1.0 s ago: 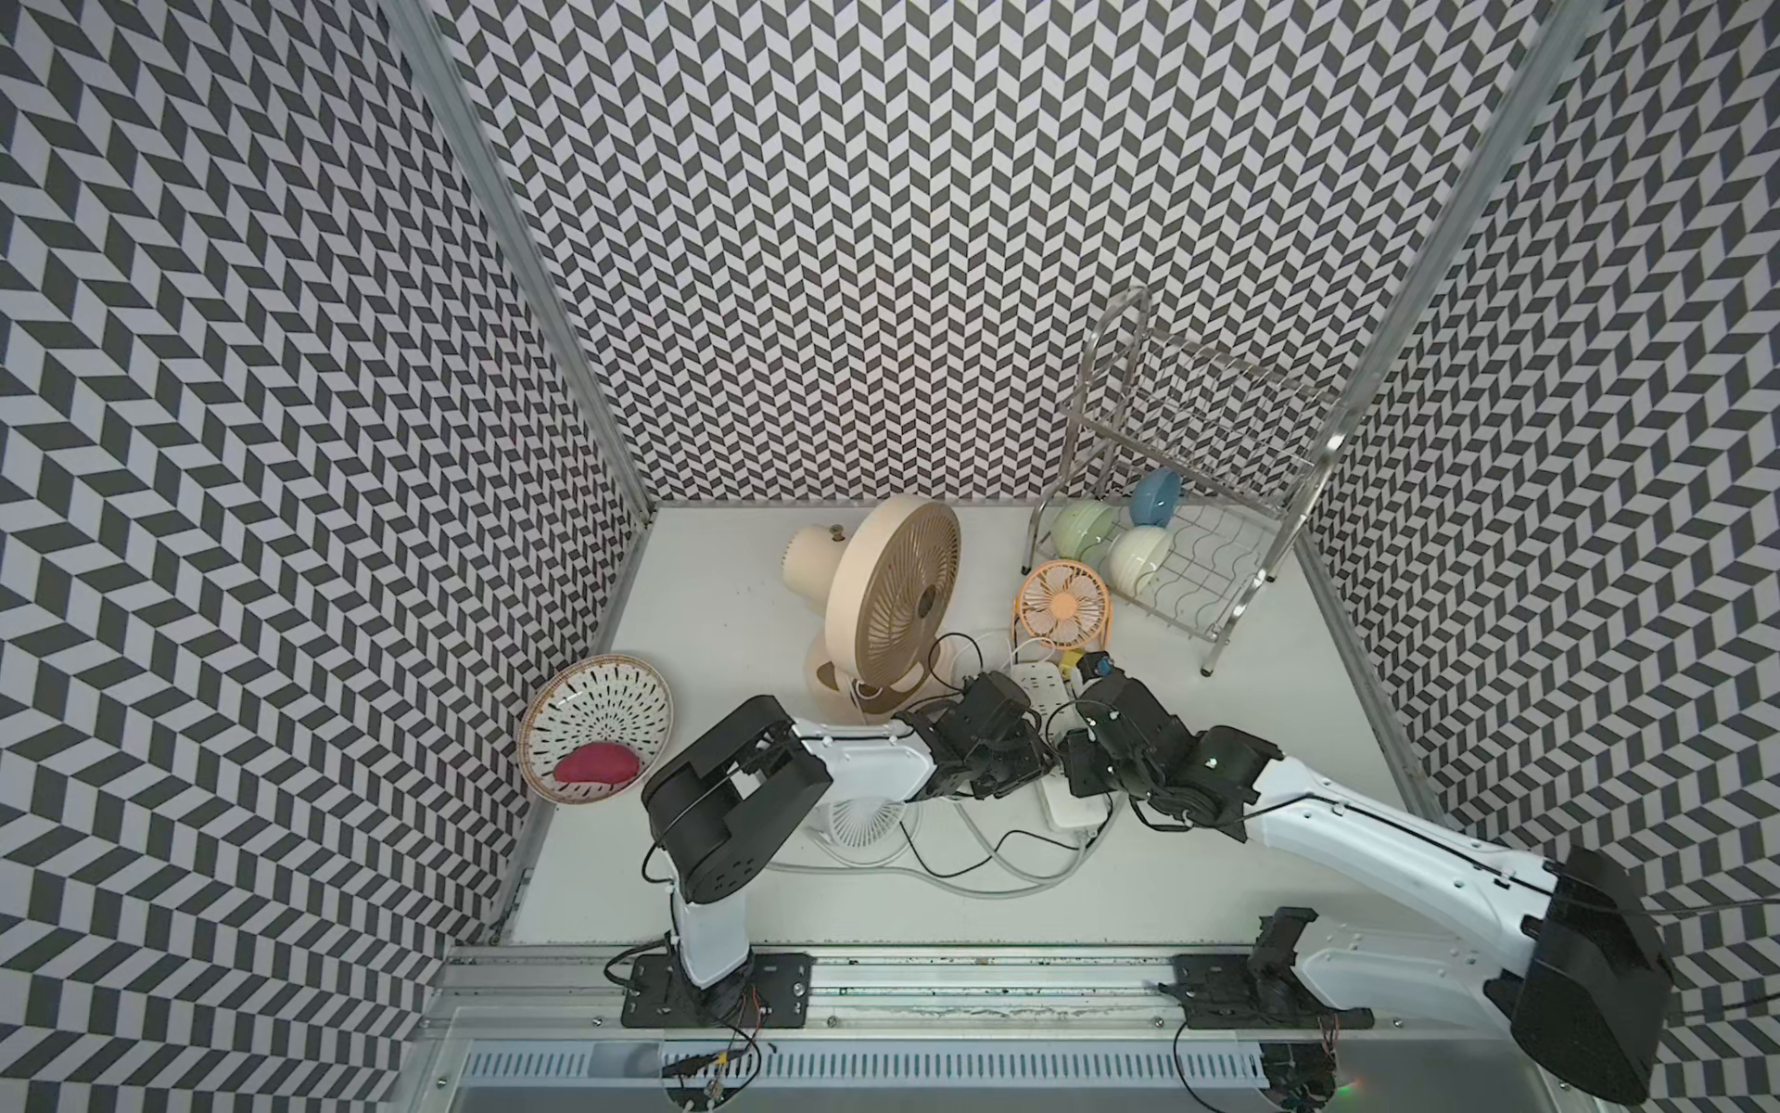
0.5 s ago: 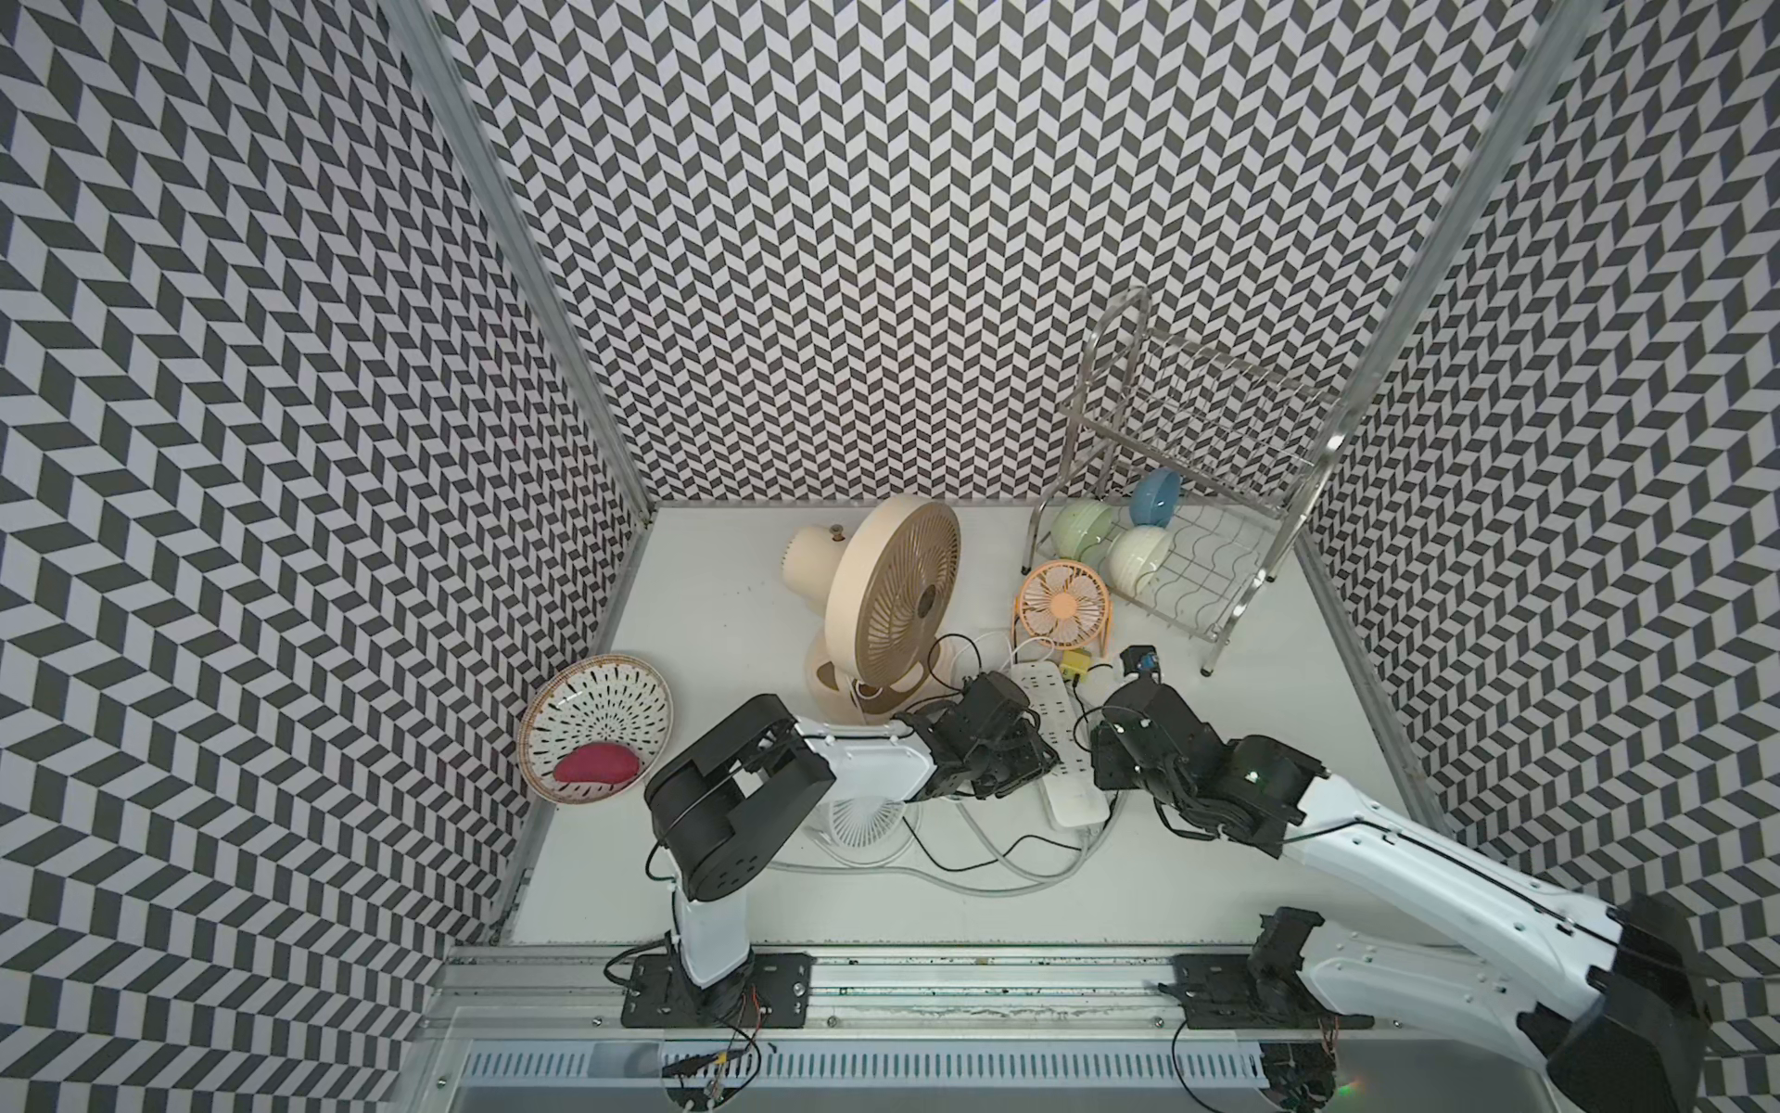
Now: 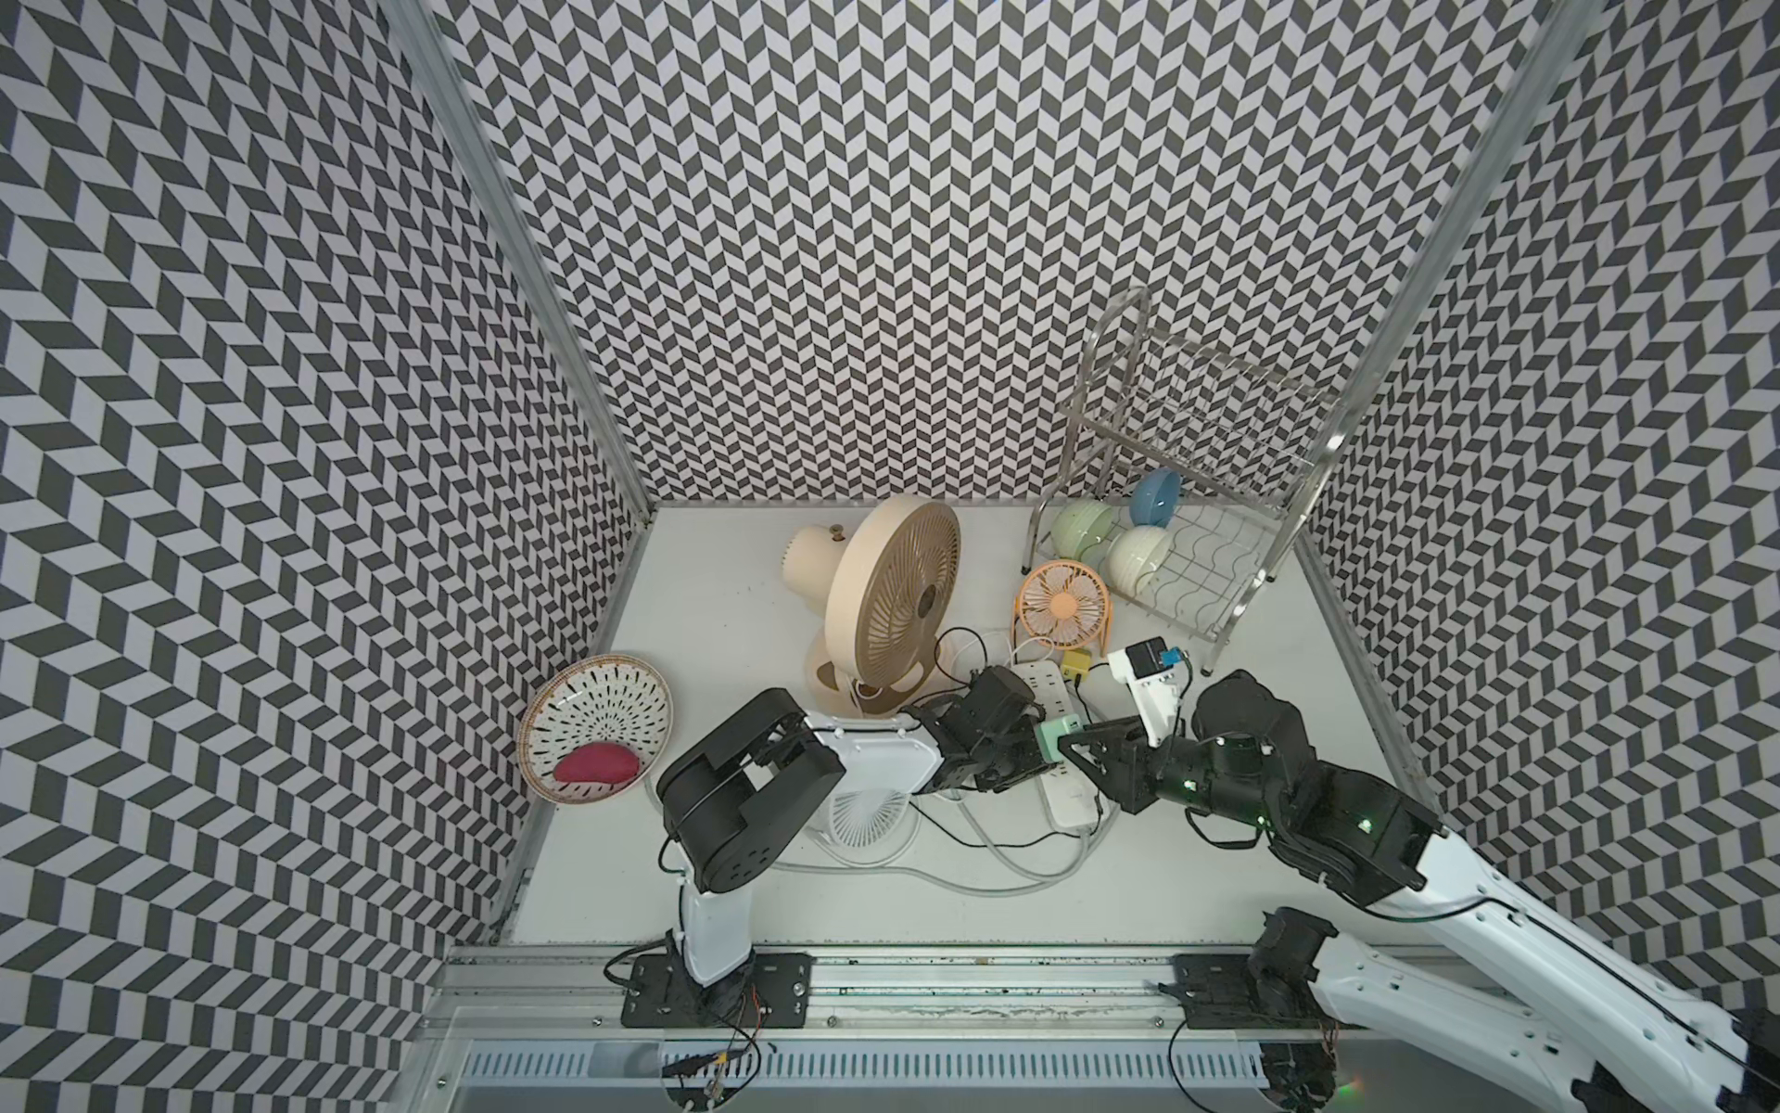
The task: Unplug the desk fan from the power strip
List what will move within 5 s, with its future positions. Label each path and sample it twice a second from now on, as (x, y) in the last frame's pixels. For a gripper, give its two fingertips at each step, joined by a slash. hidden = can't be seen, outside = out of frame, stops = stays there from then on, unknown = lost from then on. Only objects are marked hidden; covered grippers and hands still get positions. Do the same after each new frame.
green plug adapter: (1057, 740) (1065, 746) (1093, 718) (1114, 717) (1136, 716) (1151, 715) (1154, 715) (1156, 713) (1151, 718) (1122, 737) (1086, 747)
white power strip: (1057, 743) (1068, 732) (1074, 737) (1070, 736) (1067, 735) (1065, 735) (1065, 735) (1065, 735) (1064, 728) (1059, 713) (1054, 707)
small orange fan: (1060, 607) (1060, 604) (1060, 604) (1060, 604) (1060, 604) (1060, 604) (1060, 604) (1060, 604) (1052, 599) (1036, 590) (1029, 587)
small white fan: (868, 810) (882, 807) (890, 804) (890, 794) stops
robot's left gripper: (1032, 765)/(1061, 752) (1045, 743)/(1076, 732) (1042, 733)/(1067, 726) (1038, 723)/(1067, 720) (1011, 837)/(1035, 858) (1053, 859)/(1061, 874) (1053, 856)/(1060, 873) (1059, 857)/(1062, 864) (1046, 845)/(1048, 850) (1058, 808)/(1060, 813) (1043, 777)/(1076, 821)
robot's right gripper: (1060, 743)/(1073, 737) (1076, 756)/(1082, 745) (1092, 727)/(1106, 721) (1124, 744)/(1141, 742) (1143, 722)/(1160, 720) (1147, 719)/(1164, 717) (1148, 718)/(1165, 716) (1149, 717)/(1166, 715) (1158, 719)/(1176, 717) (1104, 755)/(1113, 746) (1112, 753)/(1112, 738)

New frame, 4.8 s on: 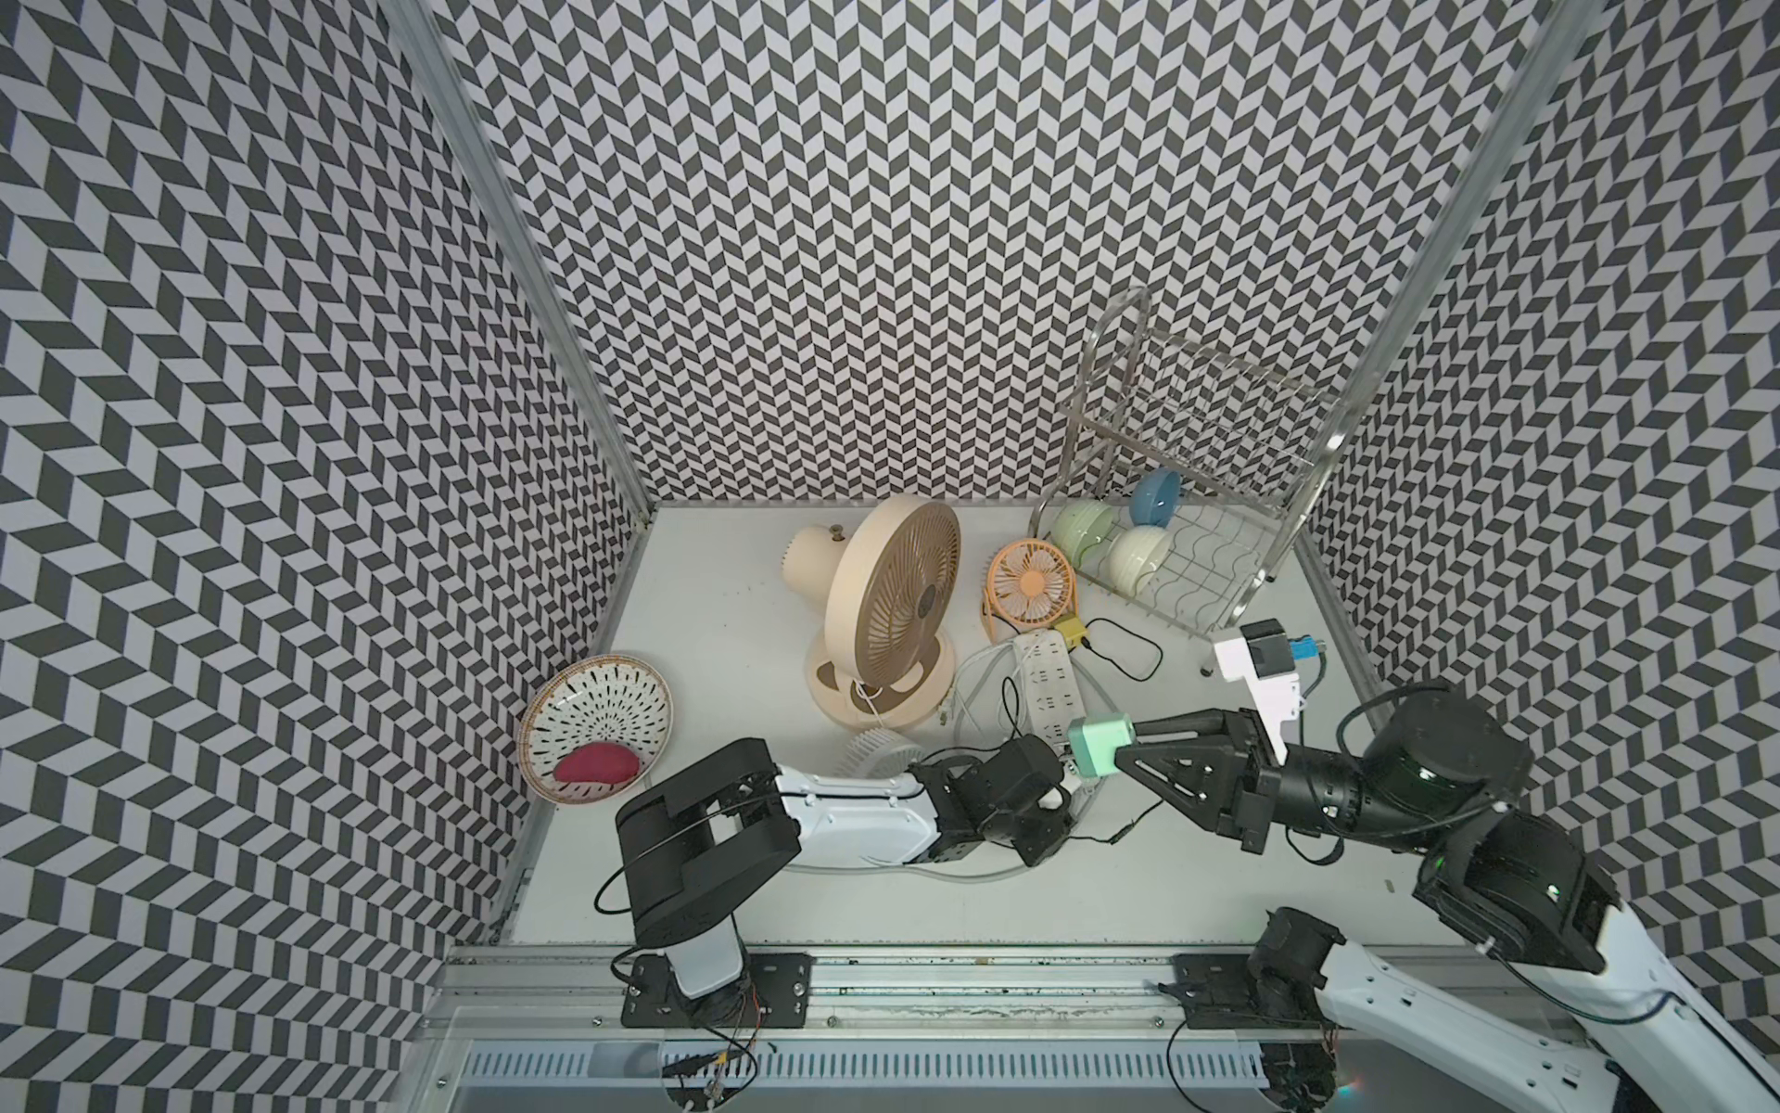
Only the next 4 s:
green plug adapter: (1099, 746) (1067, 748) (1002, 786) (952, 834) (912, 833) stops
robot's left gripper: (1060, 800)/(1075, 822) (995, 728)/(1047, 780) (889, 676)/(951, 704) (803, 660)/(866, 654) (759, 670)/(816, 647) (751, 680)/(801, 658) (658, 682)/(718, 634) (667, 675)/(731, 645) (697, 658)/(766, 644)
robot's right gripper: (1111, 754)/(1112, 740) (1093, 754)/(1093, 738) (1005, 800)/(1013, 793) (950, 836)/(959, 830) (899, 816)/(930, 795) (1015, 714)/(1078, 701) (1174, 645)/(1246, 672) (1209, 667)/(1284, 688) (1191, 660)/(1264, 668)

